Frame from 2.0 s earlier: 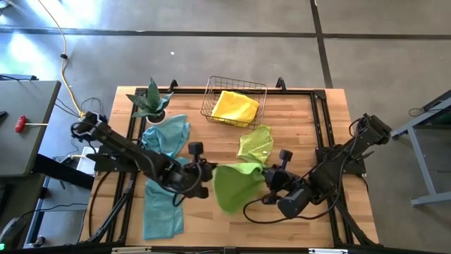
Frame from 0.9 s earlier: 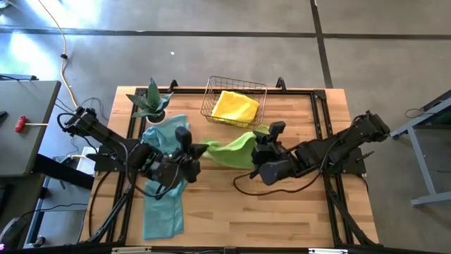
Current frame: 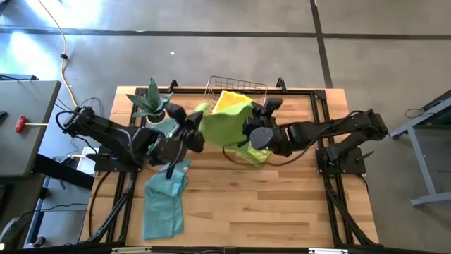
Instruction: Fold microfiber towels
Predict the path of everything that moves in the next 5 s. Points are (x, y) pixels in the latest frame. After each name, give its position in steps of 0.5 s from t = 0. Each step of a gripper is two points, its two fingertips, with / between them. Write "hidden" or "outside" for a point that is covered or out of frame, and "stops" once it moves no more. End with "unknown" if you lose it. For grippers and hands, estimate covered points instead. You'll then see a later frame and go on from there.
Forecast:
green microfiber towel: (225, 124) (218, 171) (218, 183) (219, 186) (219, 183) (219, 181) (219, 178) stops
robot's left gripper: (204, 114)/(204, 114) (199, 193)/(199, 193) (197, 214)/(197, 214) (200, 238)/(200, 238) (200, 199)/(200, 199) (204, 173)/(204, 173) (204, 160)/(204, 160) (203, 159)/(203, 161) (191, 157)/(191, 162) (193, 167)/(192, 170) (183, 162)/(183, 164)
robot's right gripper: (253, 103)/(253, 103) (244, 182)/(244, 182) (251, 201)/(251, 201) (254, 209)/(254, 209) (249, 186)/(249, 186) (246, 168)/(246, 168) (246, 165)/(246, 165) (247, 164)/(247, 162) (249, 169)/(250, 162) (240, 179)/(241, 173) (242, 181)/(243, 176)

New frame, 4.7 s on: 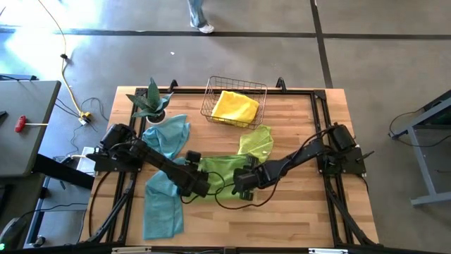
crumpled lime towel: (256, 145) (256, 145) (256, 145) (260, 144) (267, 143) (270, 143) (273, 143) (284, 144) (293, 146) stops
robot's left gripper: (192, 168)/(191, 171) (186, 163)/(185, 165) (206, 183)/(206, 184) (203, 192)/(202, 194) (202, 192)/(202, 194) (204, 191)/(204, 193) (203, 193)/(203, 195) (204, 192)/(203, 193) (206, 189)/(206, 190) (206, 190)/(205, 191) (203, 201)/(203, 203)
robot's right gripper: (239, 181)/(240, 175) (242, 181)/(243, 175) (245, 164)/(246, 158) (251, 149)/(253, 144) (287, 145)/(289, 140) (259, 154)/(262, 149) (263, 158)/(265, 154) (288, 159)/(291, 154) (266, 162)/(269, 158) (245, 179)/(247, 174) (250, 181)/(252, 176)

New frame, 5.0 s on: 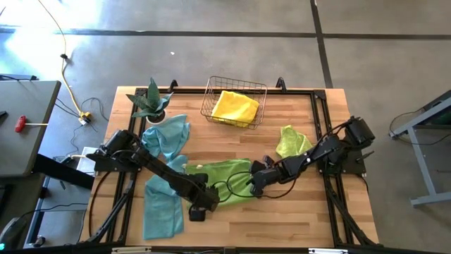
robot's left gripper: (203, 201)/(203, 203) (206, 198)/(206, 200) (198, 190)/(198, 194) (193, 201)/(192, 209) (197, 212)/(196, 220) (200, 215)/(198, 223) (212, 223)/(210, 232) (232, 209)/(231, 218) (240, 210)/(240, 219) (240, 208)/(239, 217) (239, 208)/(239, 211)
robot's right gripper: (250, 181)/(252, 176) (253, 185)/(254, 180) (256, 203)/(256, 195) (255, 208)/(254, 197) (254, 211)/(253, 200) (253, 211)/(252, 201) (253, 206)/(252, 203) (247, 211)/(247, 211) (241, 210)/(241, 210) stops

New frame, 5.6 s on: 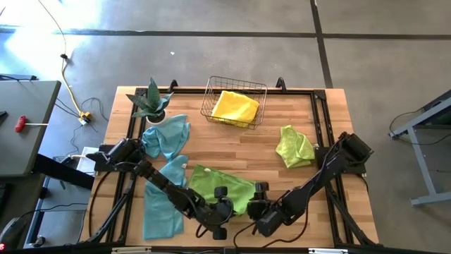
green microfiber towel: (221, 191) (221, 191) (219, 193) (219, 194) (228, 199) (225, 199) (219, 197) (218, 196) (218, 195) (218, 194) (214, 193)
robot's left gripper: (237, 215)/(237, 215) (237, 214)/(237, 214) (235, 222)/(235, 222) (235, 223)/(235, 223) (239, 227)/(239, 227) (234, 236)/(234, 236) (221, 221)/(221, 221) (210, 203)/(210, 203) (206, 201)/(206, 202) (201, 192)/(203, 197) (191, 188)/(194, 193)
robot's right gripper: (250, 210)/(250, 200) (245, 214)/(245, 205) (250, 202)/(250, 193) (250, 202)/(249, 201) (260, 208)/(260, 208) (259, 213)/(259, 213) (242, 198)/(242, 198) (231, 182)/(231, 182) (228, 177)/(227, 175) (229, 176)/(228, 169) (234, 194)/(232, 187)

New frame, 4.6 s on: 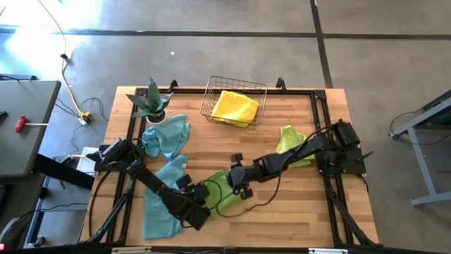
robot's left gripper: (199, 190)/(202, 195) (192, 188)/(194, 193) (198, 187)/(201, 194) (196, 188)/(199, 196) (208, 193)/(211, 202) (211, 191)/(213, 199) (212, 189)/(214, 198) (212, 188)/(215, 197) (212, 189)/(215, 196) (212, 211)/(213, 217) (207, 219)/(207, 230)
robot's right gripper: (230, 182)/(228, 175) (235, 196)/(232, 189) (235, 197)/(233, 190) (234, 197)/(233, 190) (233, 194)/(233, 187) (233, 192)/(233, 185) (232, 191)/(233, 184) (232, 191)/(233, 184) (233, 194)/(234, 187) (237, 202)/(235, 195) (238, 204)/(235, 197)

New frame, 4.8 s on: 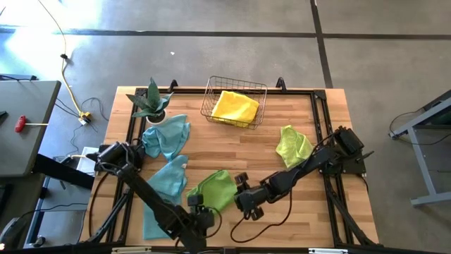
green microfiber towel: (213, 193) (213, 193) (213, 193) (213, 193) (213, 193) (214, 193) (217, 173) (221, 153) (227, 133) (239, 109) (240, 92)
robot's left gripper: (208, 216)/(209, 226) (209, 213)/(210, 225) (206, 213)/(208, 224) (206, 212)/(208, 223) (208, 210)/(210, 220) (206, 212)/(207, 213) (206, 200)/(206, 200) (215, 167)/(215, 167) (220, 127)/(220, 127) (233, 91)/(233, 91) (232, 81)/(232, 81)
robot's right gripper: (238, 203)/(235, 196) (237, 200)/(233, 193) (237, 201)/(233, 194) (236, 198)/(233, 192) (235, 199)/(232, 192) (235, 197)/(235, 196) (237, 190)/(237, 190) (245, 157)/(245, 157) (247, 127)/(247, 127) (250, 97)/(250, 97) (252, 84)/(252, 84)

